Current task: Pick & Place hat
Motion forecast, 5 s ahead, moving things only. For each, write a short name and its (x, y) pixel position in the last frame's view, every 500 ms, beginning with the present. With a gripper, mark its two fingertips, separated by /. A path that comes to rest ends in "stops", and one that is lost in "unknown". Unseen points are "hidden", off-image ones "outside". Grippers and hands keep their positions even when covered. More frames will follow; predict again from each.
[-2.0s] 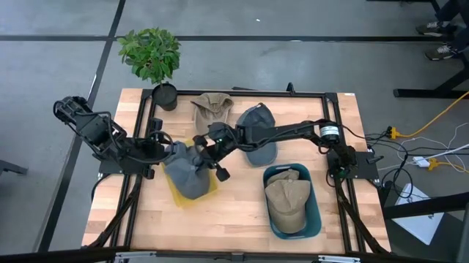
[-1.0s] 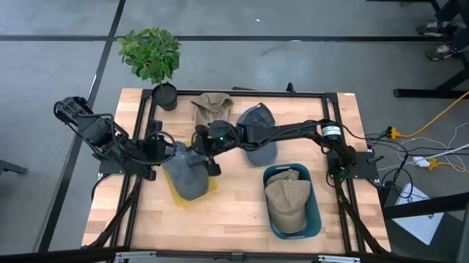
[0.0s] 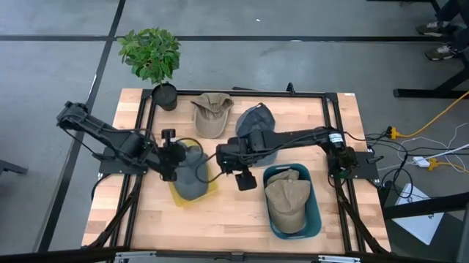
robot's left gripper: (185, 152)/(185, 157) (183, 153)/(183, 157) (188, 144)/(189, 148) (182, 149)/(183, 153) (185, 146)/(186, 154) (197, 137)/(199, 149) (221, 127)/(224, 137) (224, 128)/(226, 136) (221, 124)/(224, 132) (219, 123)/(220, 126) (223, 123)/(223, 123)
robot's right gripper: (237, 176)/(233, 162) (246, 167)/(244, 153) (259, 155)/(261, 140) (267, 160)/(270, 146) (268, 160)/(271, 146) (268, 160)/(271, 146) (265, 153)/(271, 140) (264, 148)/(271, 137) (262, 149)/(269, 138) (261, 151)/(268, 139) (271, 139)/(280, 129)

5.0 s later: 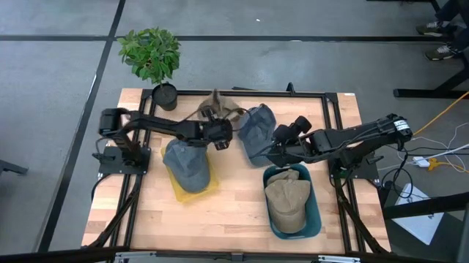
tan baseball cap: (219, 113) (221, 129) (215, 125) (221, 118) (226, 120) (226, 119) (226, 119) (225, 123) (222, 123) (225, 153) (233, 158)
robot's left gripper: (223, 123)/(223, 123) (214, 142)/(214, 142) (196, 130)/(197, 130) (196, 124)/(196, 125) (200, 127)/(200, 127) (203, 125)/(203, 126) (201, 125)/(201, 125) (201, 128)/(201, 129) (197, 126)/(197, 127) (194, 129)/(194, 135) (205, 129)/(205, 141)
robot's right gripper: (271, 139)/(280, 129) (269, 139)/(276, 130) (257, 147)/(262, 136) (245, 151)/(249, 139) (247, 143)/(251, 132) (245, 132)/(251, 122) (247, 127)/(254, 117) (242, 141)/(244, 129) (243, 139)/(243, 138) (246, 145)/(246, 144) (248, 149)/(248, 149)

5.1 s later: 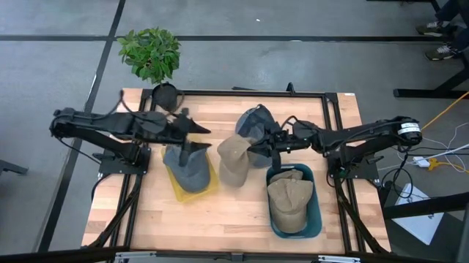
tan baseball cap: (234, 159) (236, 158) (242, 161) (245, 167) (244, 172) (236, 177) (231, 170) (226, 170) stops
robot's left gripper: (210, 133)/(211, 144) (235, 147)/(235, 159) (244, 146)/(244, 158) (248, 148)/(246, 161) (248, 155)/(246, 166) (240, 175)/(240, 176) (234, 158)/(234, 158) (229, 153)/(229, 153) (227, 158)/(227, 158) (224, 164)/(223, 165) (218, 172)/(218, 172)
robot's right gripper: (247, 149)/(247, 149) (244, 152)/(244, 151) (252, 157)/(252, 157) (254, 160)/(254, 160) (249, 166)/(249, 166) (250, 168)/(249, 167) (257, 174)/(255, 167) (244, 151)/(245, 140) (242, 162)/(240, 150) (245, 169)/(245, 168) (247, 175)/(246, 174)

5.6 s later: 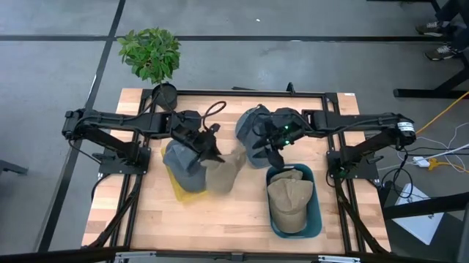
tan baseball cap: (224, 169) (229, 143) (229, 135) (229, 135) (228, 139) (234, 151) (260, 178) (283, 197) (293, 206) (292, 197) (293, 203)
robot's left gripper: (225, 161)/(224, 161) (231, 134)/(231, 135) (234, 126)/(234, 127) (233, 129)/(233, 129) (230, 128)/(230, 129) (222, 133)/(221, 140) (217, 139)/(216, 147) stops
robot's right gripper: (253, 158)/(252, 149) (247, 143)/(249, 134) (236, 136)/(239, 127) (230, 133)/(232, 122) (231, 129)/(231, 128) (237, 138)/(237, 138) (258, 164)/(258, 164) (281, 185)/(282, 185) (295, 200)/(296, 200) (298, 186)/(299, 186) (299, 192)/(300, 192)

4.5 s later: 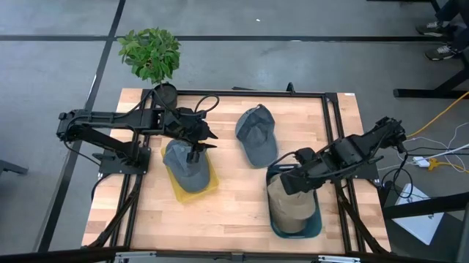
robot's right gripper: (298, 186)/(299, 186) (299, 192)/(300, 192) (299, 193)/(299, 193) (294, 189)/(295, 189) (292, 185)/(299, 180) (276, 183)/(281, 178) (277, 183)/(277, 183) (277, 191)/(278, 190) (275, 189)/(275, 188) (253, 174)/(255, 169) (242, 159)/(248, 150)

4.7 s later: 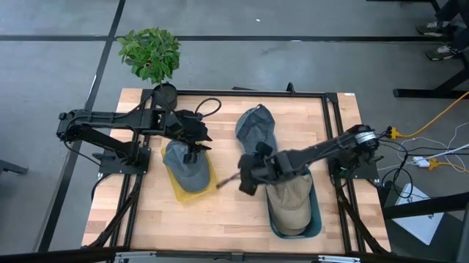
blue-gray baseball cap: (256, 135) (257, 135) (257, 134) (258, 133) (262, 127) stops
robot's right gripper: (243, 171)/(247, 162) (241, 159)/(248, 151) (242, 161)/(247, 153) (247, 152)/(252, 144) (254, 146)/(259, 140) (256, 145)/(256, 145) (255, 144)/(256, 143) (246, 150)/(249, 146) (254, 148)/(261, 139) (253, 147)/(259, 139) (257, 143)/(260, 140)

